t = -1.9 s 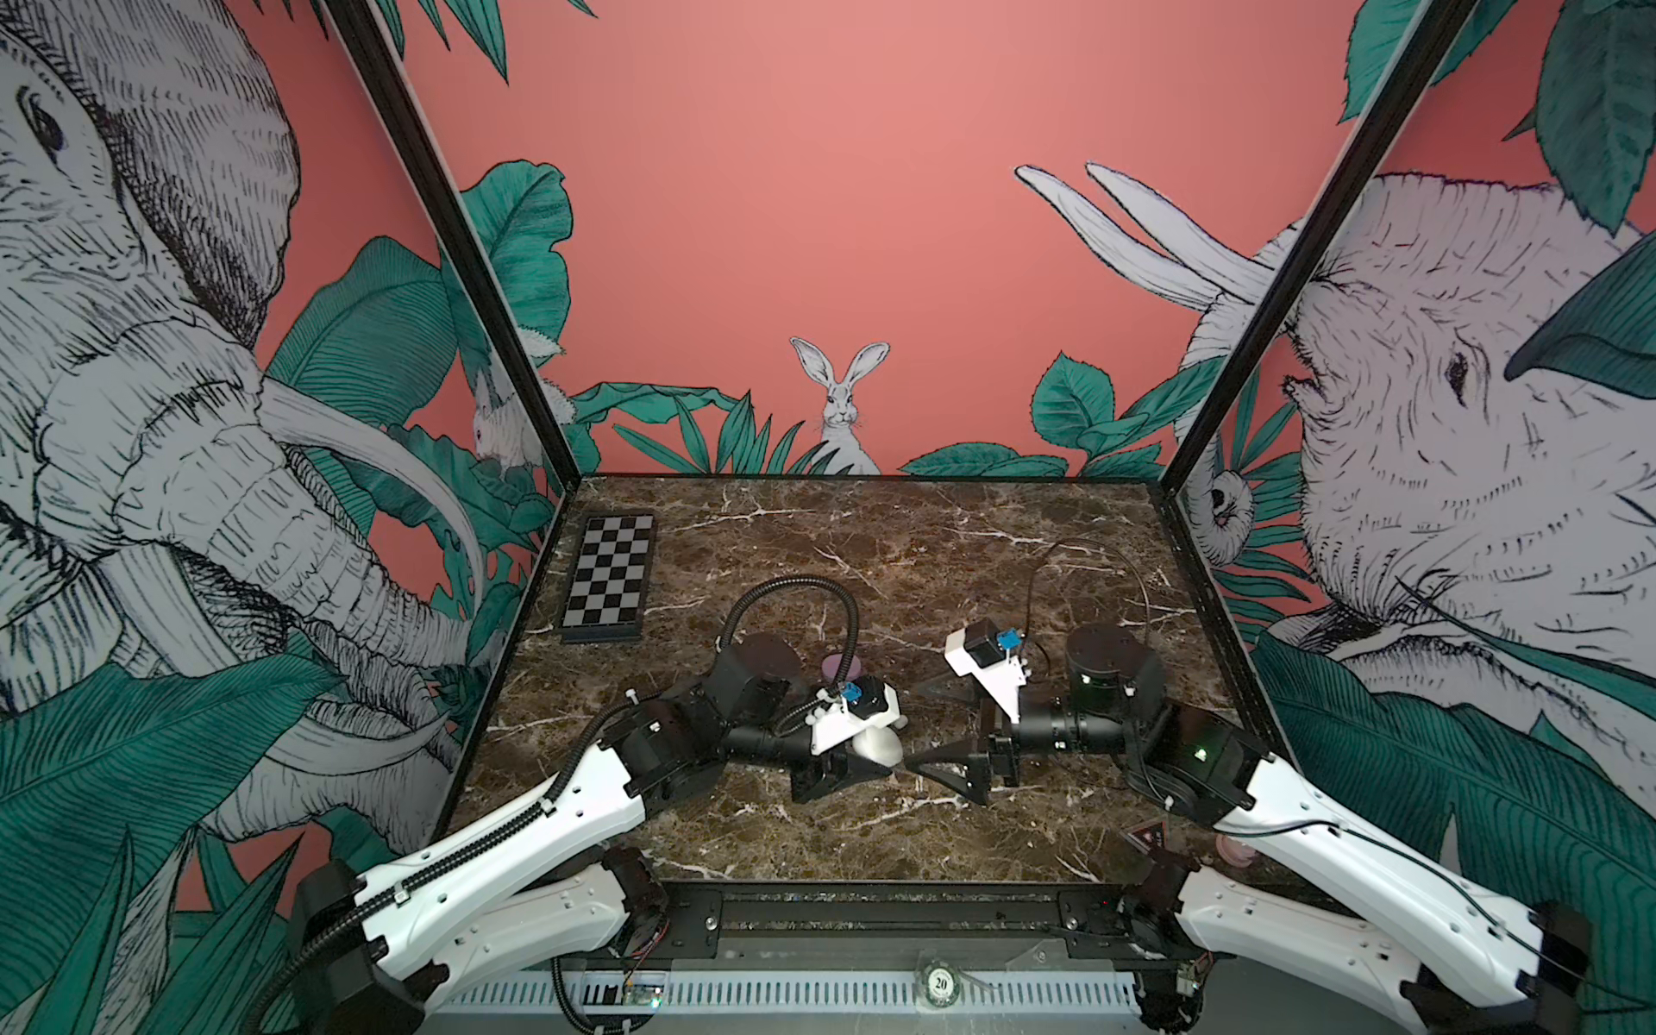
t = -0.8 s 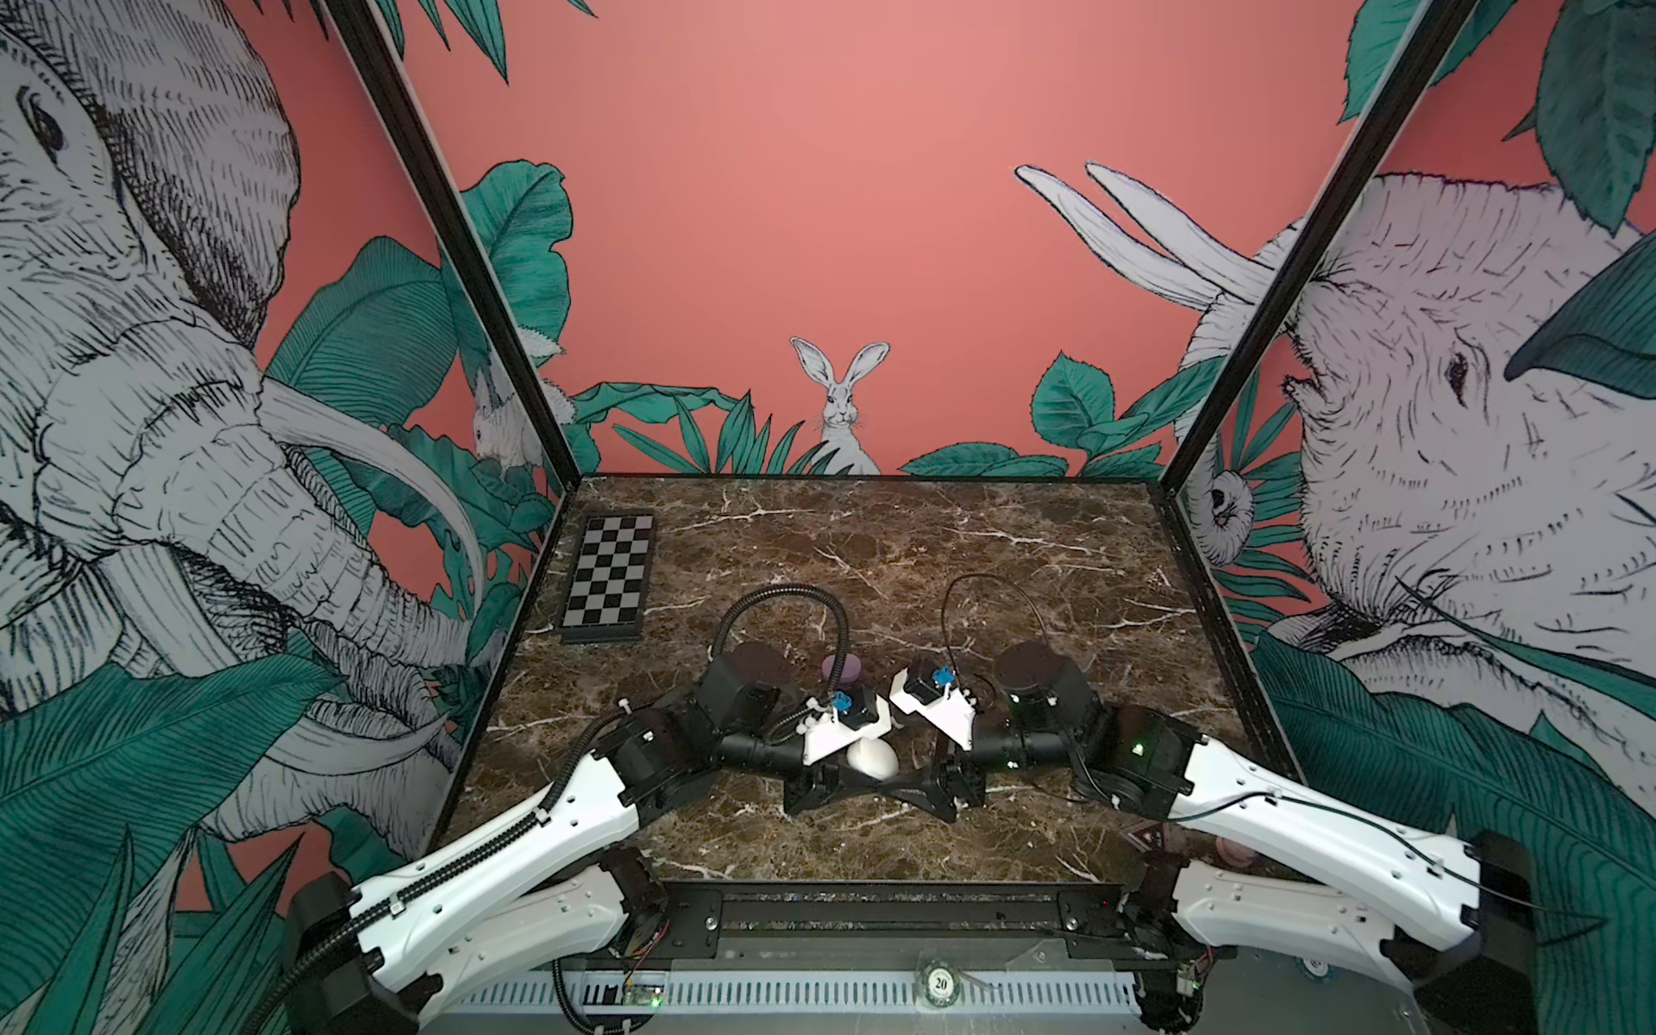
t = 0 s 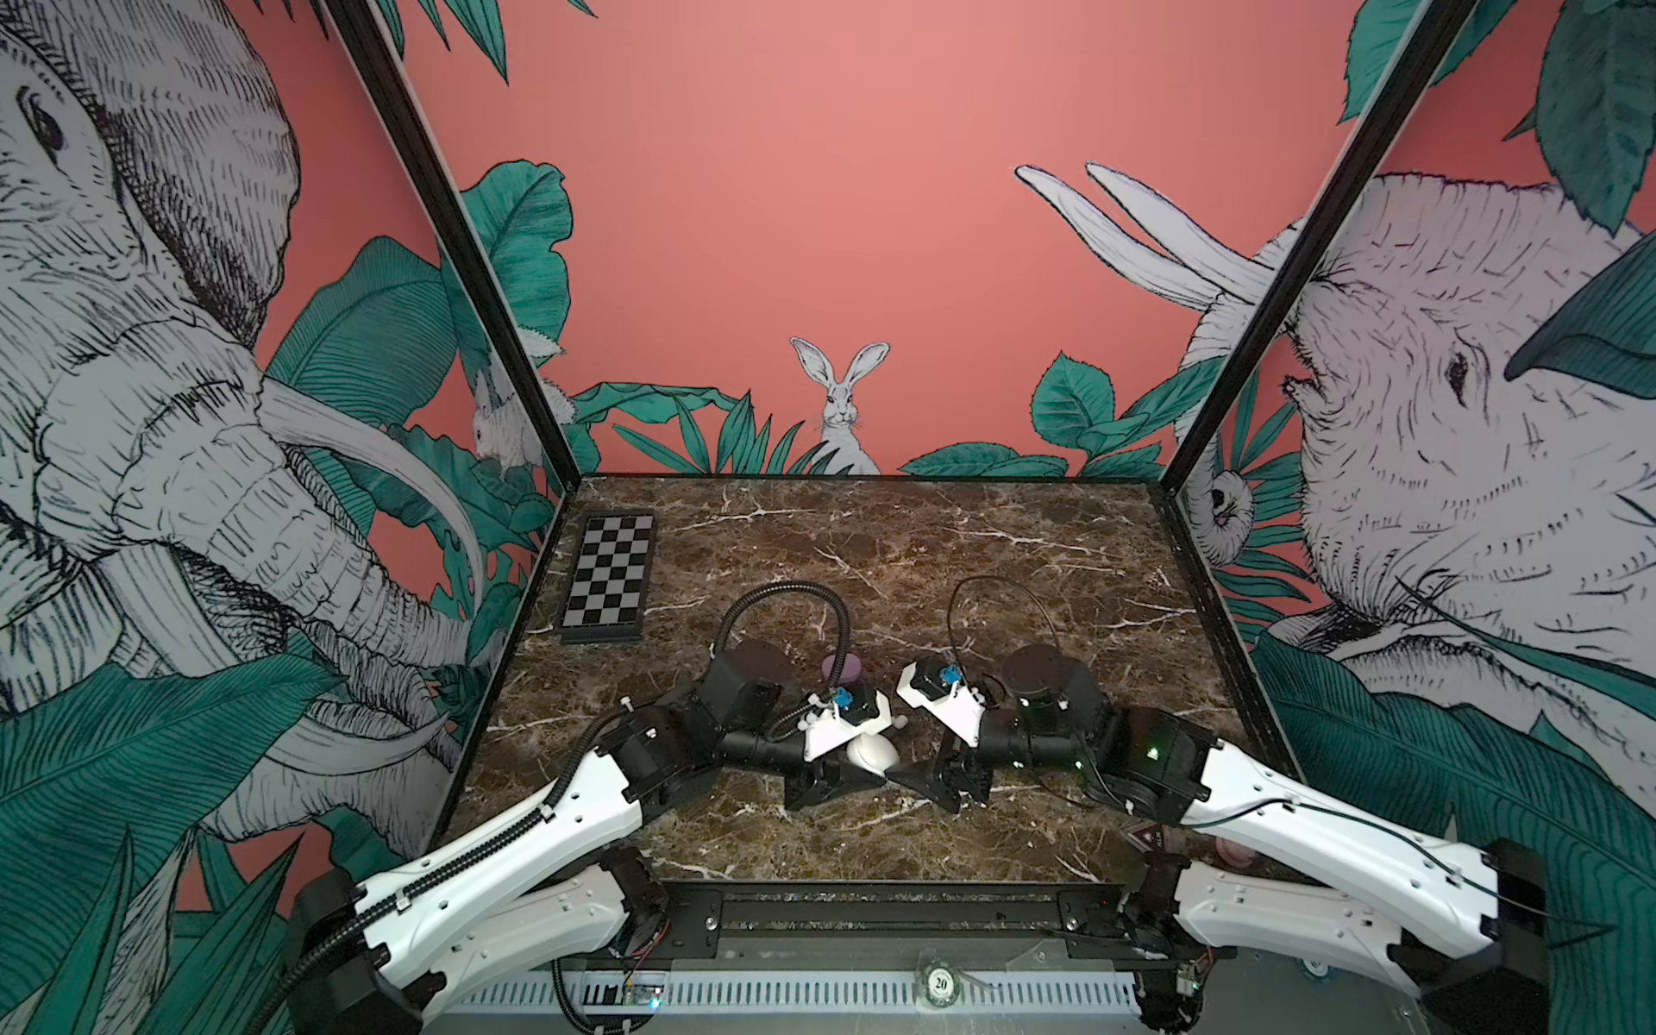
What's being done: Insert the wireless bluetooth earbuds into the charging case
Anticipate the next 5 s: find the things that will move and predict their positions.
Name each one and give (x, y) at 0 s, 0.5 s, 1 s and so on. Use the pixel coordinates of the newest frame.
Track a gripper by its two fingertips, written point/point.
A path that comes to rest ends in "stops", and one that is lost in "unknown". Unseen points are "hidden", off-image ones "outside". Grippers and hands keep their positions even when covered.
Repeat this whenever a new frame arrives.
white charging case: (872, 753) (872, 750) (875, 750) (875, 750) (875, 750) (877, 750) (877, 744) (877, 724) (892, 699) (891, 683) hidden
robot's left gripper: (878, 748)/(880, 781) (878, 749)/(880, 782) (879, 751)/(881, 784) (879, 752)/(881, 784) (880, 752)/(882, 784) (880, 750)/(883, 782) (881, 745)/(884, 779) (868, 727)/(874, 764) (802, 649)/(825, 678) (701, 605)/(745, 623) (696, 604)/(739, 622)
robot's right gripper: (887, 772)/(908, 708) (890, 752)/(917, 689) (893, 745)/(911, 699) (891, 748)/(901, 715) (891, 744)/(897, 726) (893, 740)/(895, 731) (897, 730)/(898, 725) (900, 706)/(902, 702) (916, 678)/(918, 675) (908, 672)/(910, 668) (913, 650)/(914, 646)

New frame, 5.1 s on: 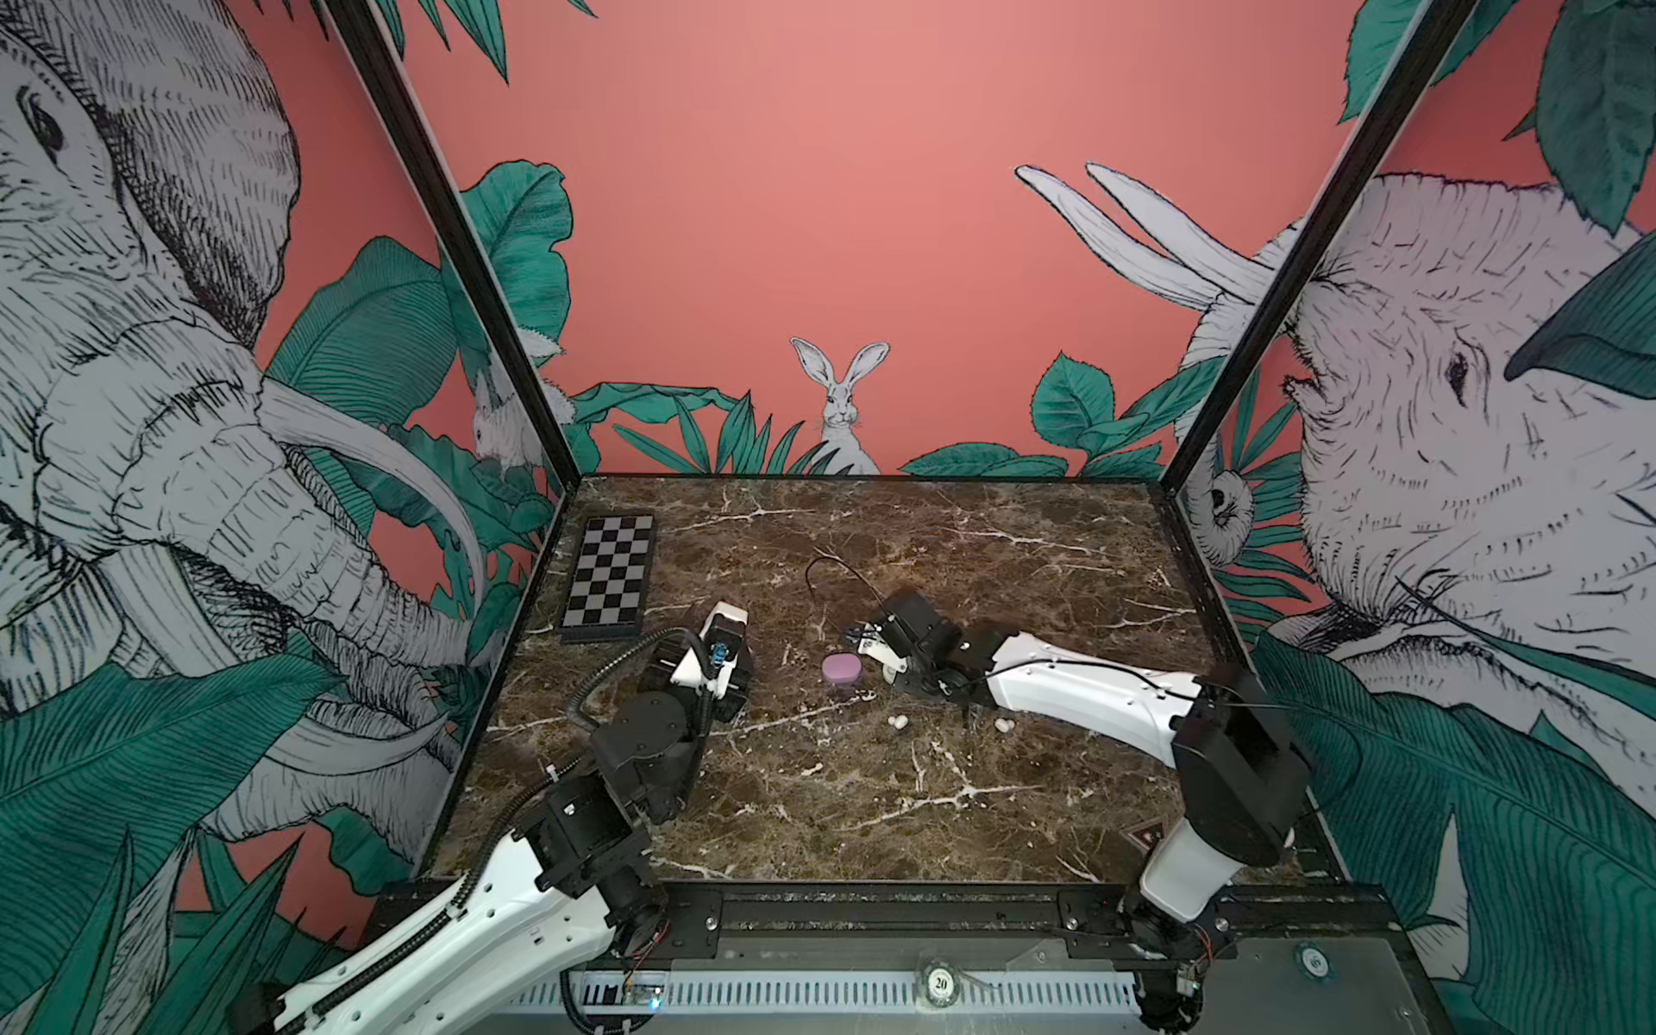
robot's left gripper: (696, 604)/(739, 622) (696, 604)/(739, 622) (698, 605)/(740, 623) (698, 606)/(741, 623) (699, 606)/(741, 624) (699, 606)/(741, 624) (699, 606)/(742, 624) (699, 606)/(742, 624) (694, 601)/(768, 634) (748, 605)/(814, 652) (789, 651)/(840, 702)
robot's right gripper: (912, 650)/(913, 647) (915, 647)/(916, 644) (912, 646)/(914, 643) (909, 647)/(910, 644) (908, 653)/(910, 645) (904, 652)/(906, 640) (898, 657)/(901, 644) (888, 643)/(891, 629) (884, 621)/(927, 560) (968, 621)/(1039, 599) (976, 702)/(1043, 690)

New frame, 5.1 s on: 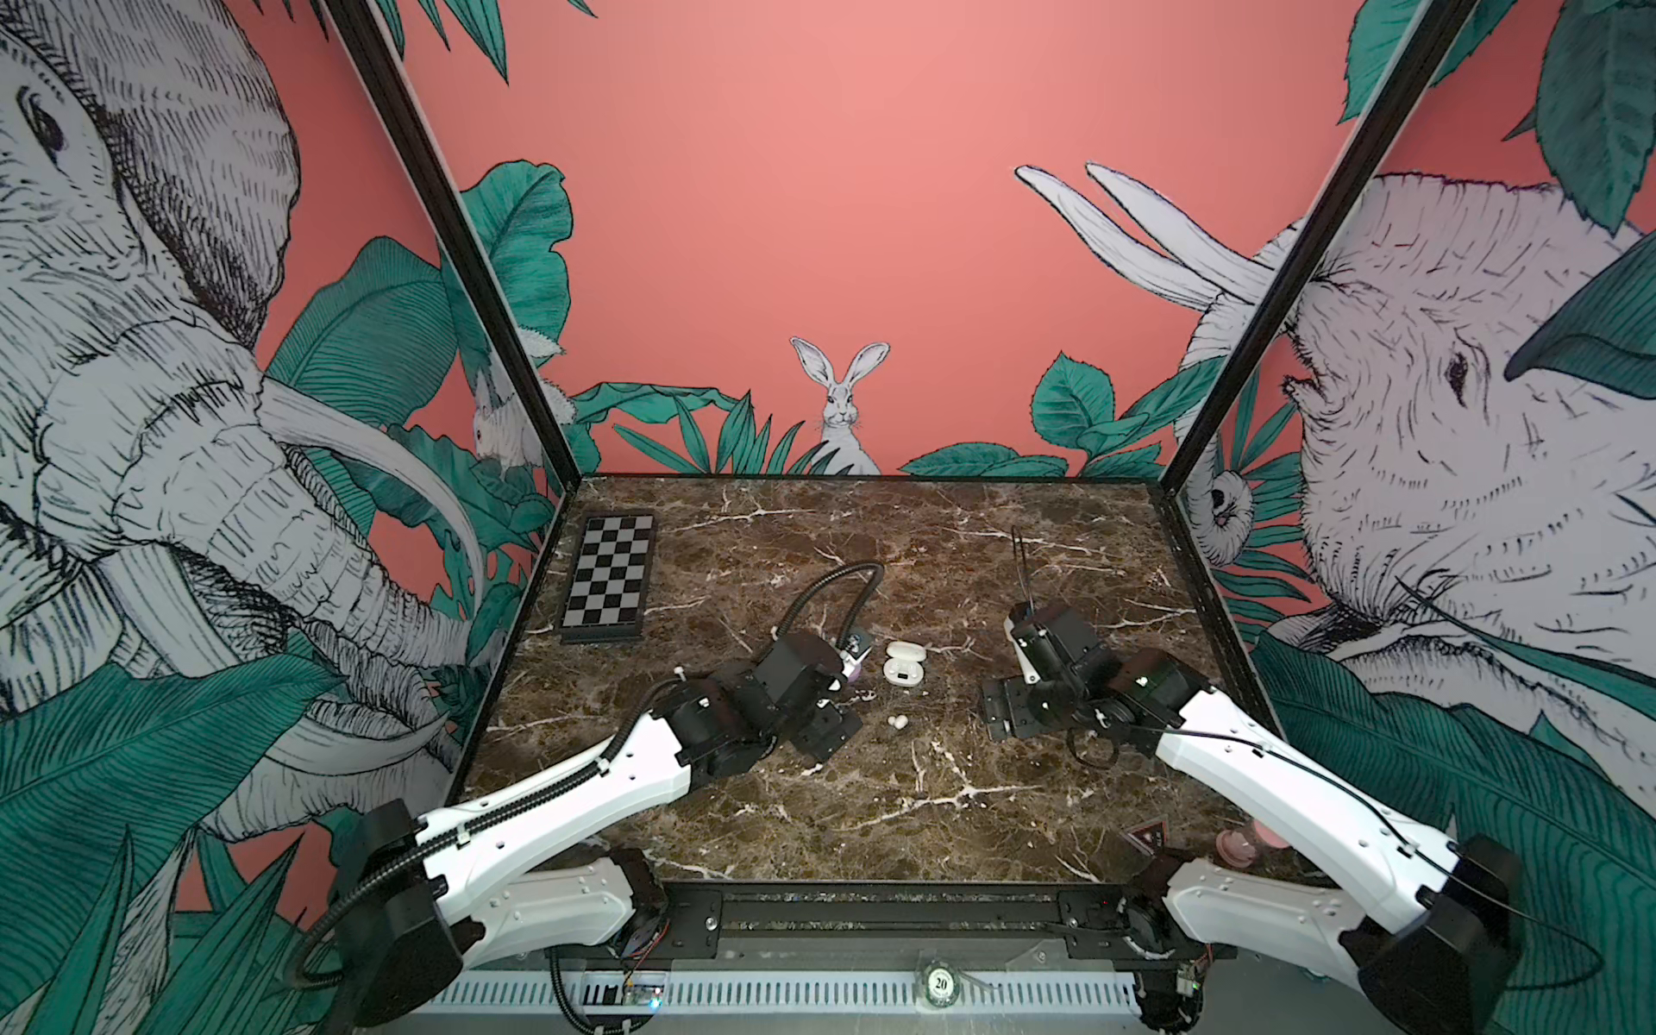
robot's left gripper: (800, 653)/(848, 707) (826, 664)/(866, 725) (836, 684)/(871, 748) (838, 696)/(870, 763) stops
robot's right gripper: (980, 708)/(1047, 698) (983, 723)/(1049, 718) (979, 724)/(1045, 719) (976, 721)/(1037, 714) (975, 717)/(1017, 711) stops

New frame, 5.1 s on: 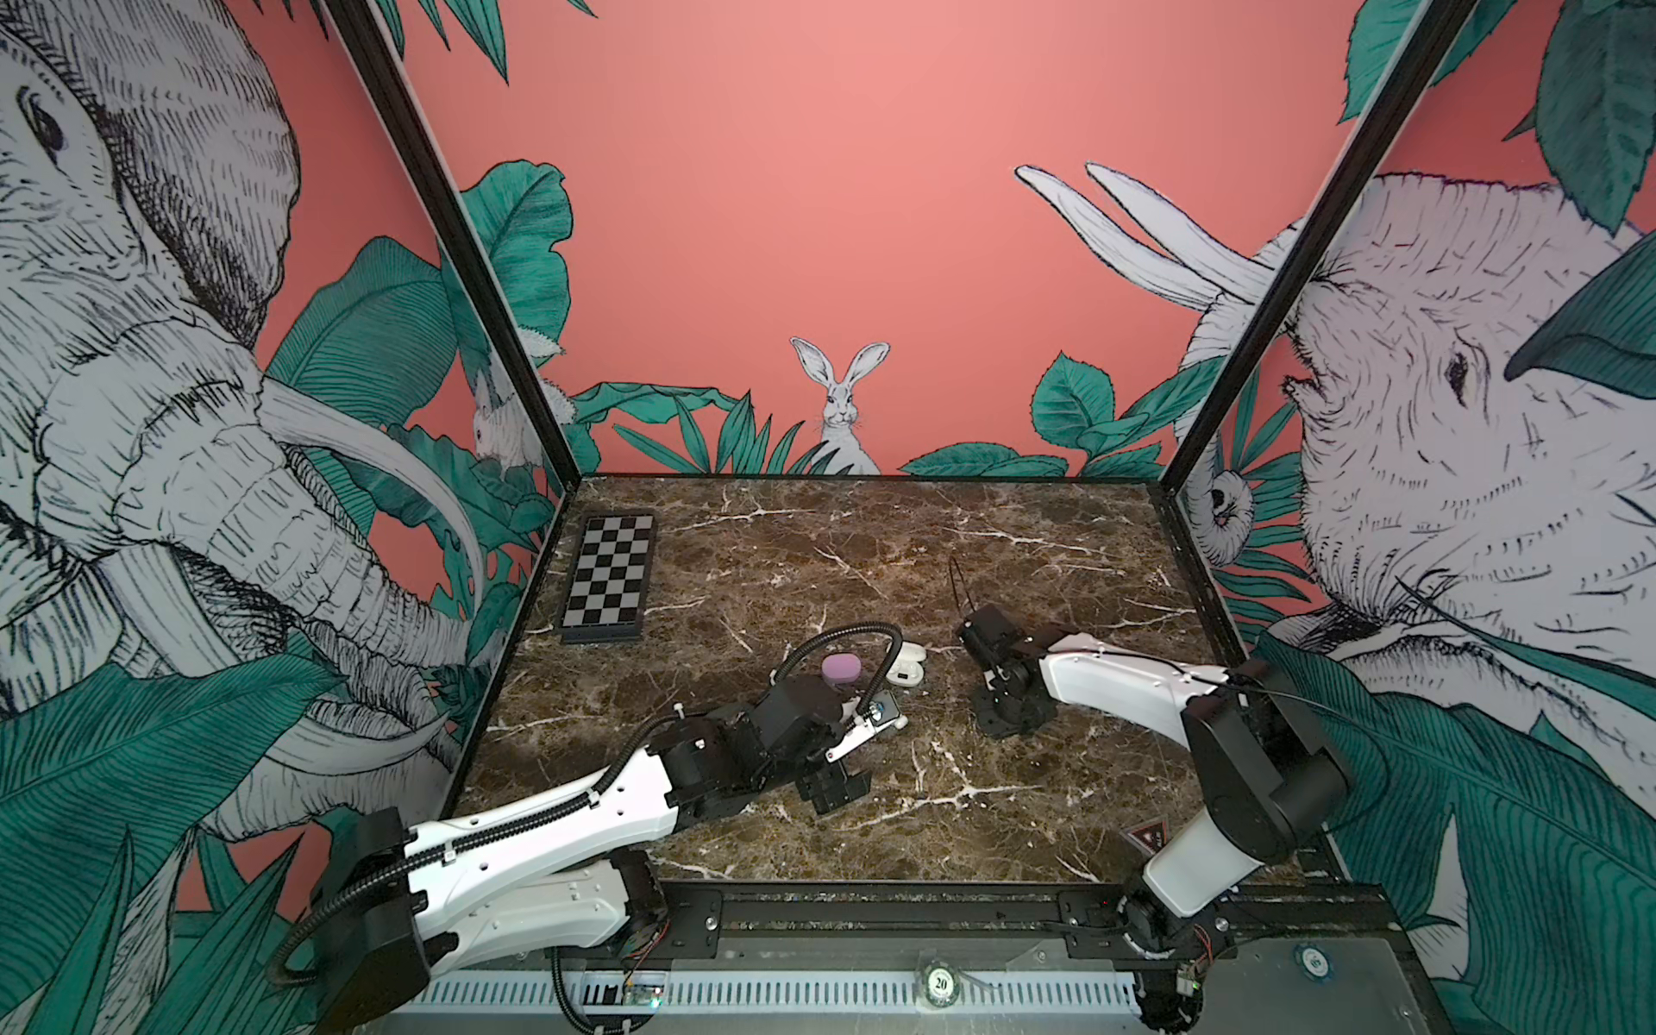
robot's left gripper: (840, 693)/(869, 764) (840, 693)/(869, 764) (840, 692)/(869, 763) (840, 692)/(869, 763) (834, 692)/(861, 765) (823, 711)/(842, 787) (831, 716)/(847, 794) stops
robot's right gripper: (999, 725)/(1012, 722) (1003, 723)/(1013, 721) (995, 712)/(1003, 710) (980, 710)/(989, 709) (959, 694)/(967, 693) (933, 679)/(940, 679) (912, 669)/(919, 668) stops

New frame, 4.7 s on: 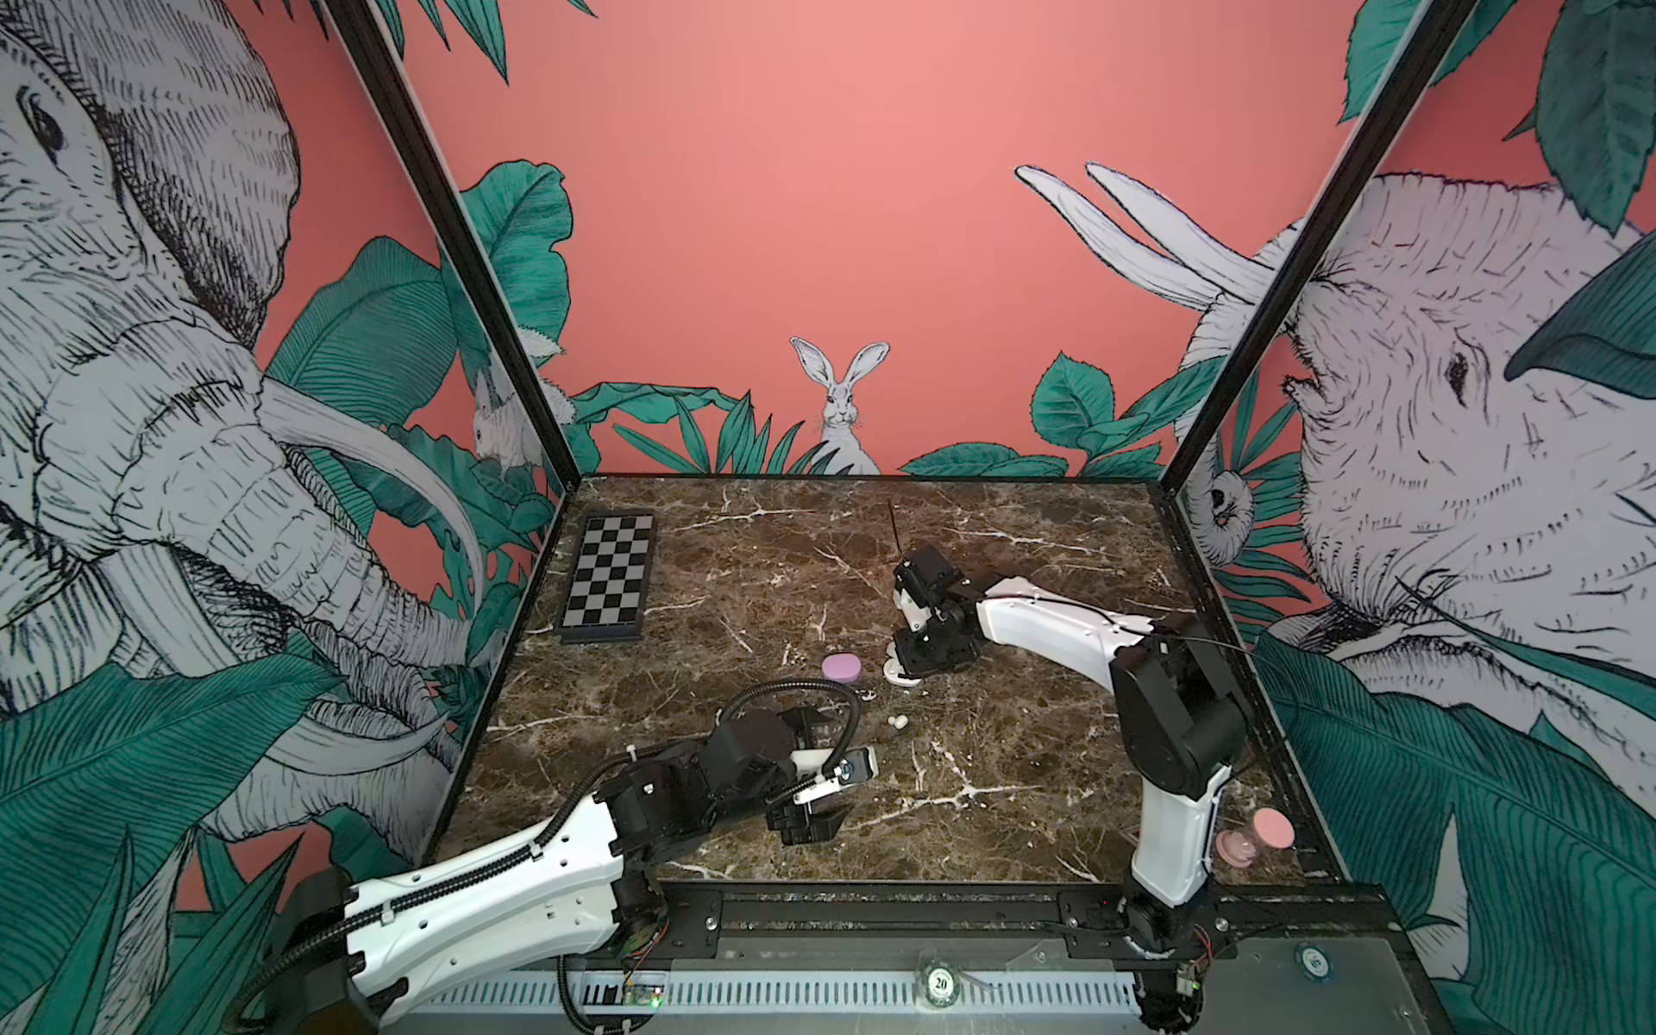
robot's left gripper: (838, 723)/(851, 802) (838, 723)/(851, 803) (838, 723)/(851, 803) (838, 723)/(851, 803) (838, 724)/(850, 803) (838, 723)/(850, 803) (838, 725)/(850, 804) (837, 725)/(850, 804) (838, 719)/(858, 797) (822, 672)/(864, 742) (817, 677)/(860, 741)
robot's right gripper: (906, 671)/(913, 670) (905, 674)/(913, 673) (905, 676)/(912, 675) (903, 678)/(913, 676) (900, 673)/(915, 670) (903, 674)/(917, 670) (902, 668)/(918, 663) (906, 684)/(933, 677) (883, 708)/(941, 702) (883, 712)/(945, 714) (890, 710)/(952, 714)

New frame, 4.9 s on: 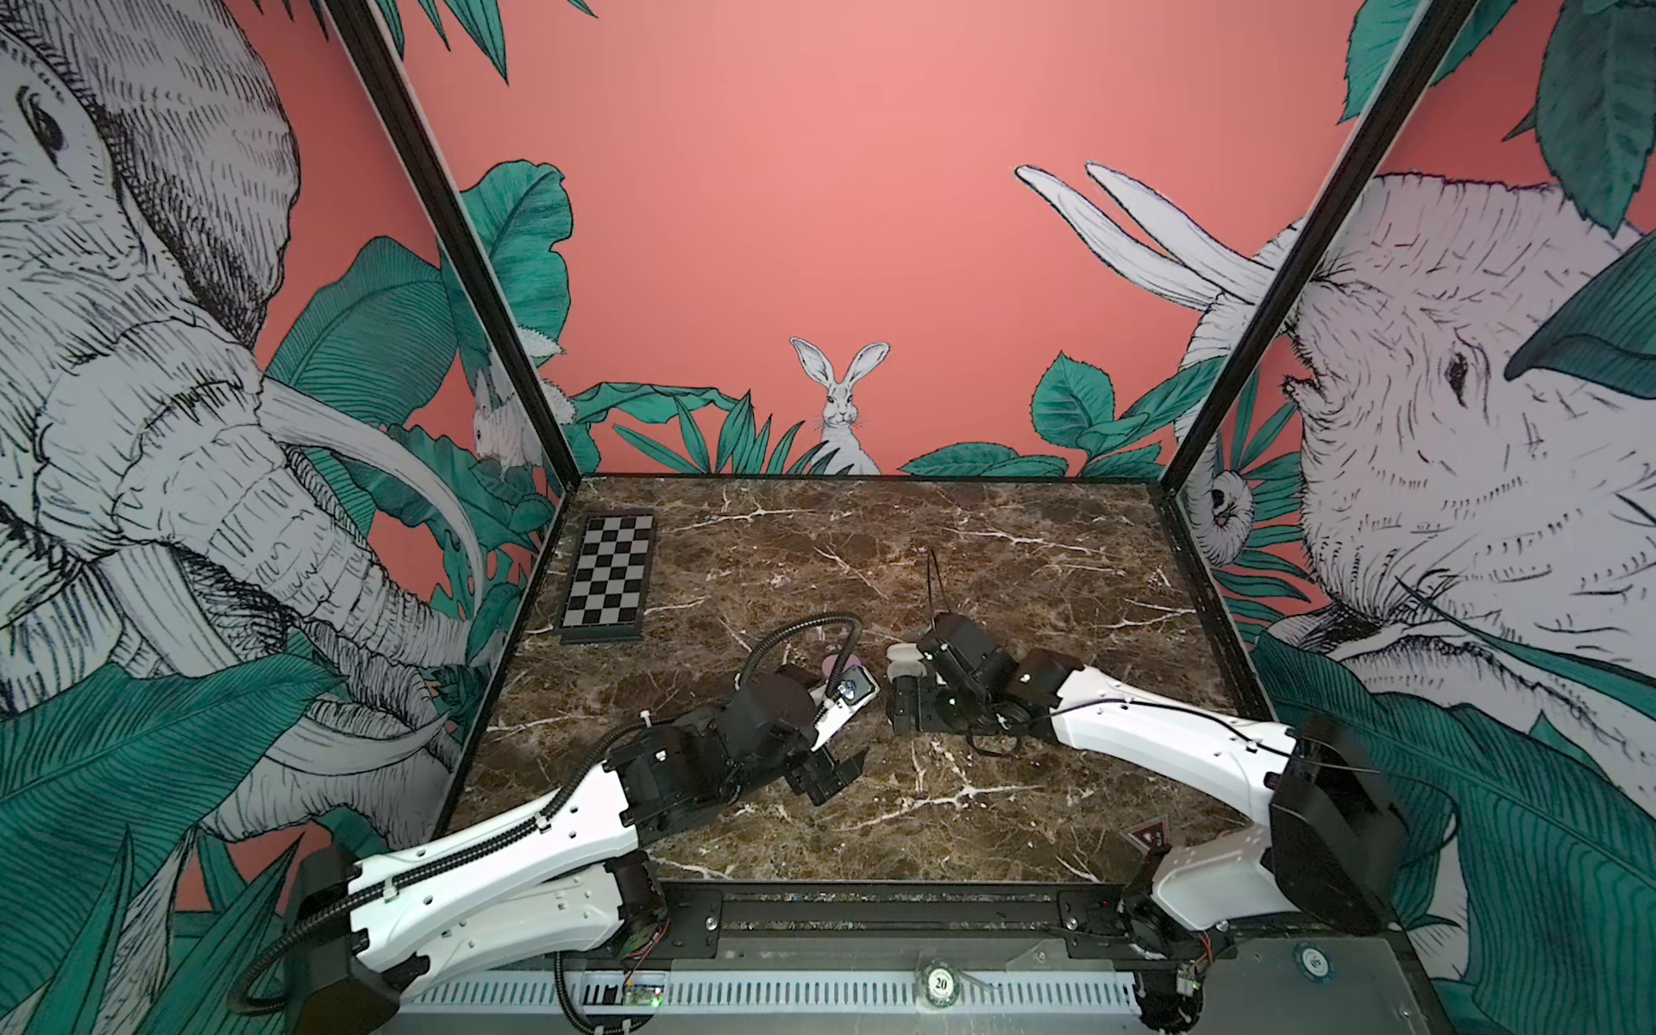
robot's right gripper: (888, 711)/(949, 714) (892, 708)/(954, 713) (888, 710)/(949, 715) (886, 716)/(946, 721) (897, 714)/(942, 722) (898, 718)/(931, 726) (895, 717)/(921, 724) stops

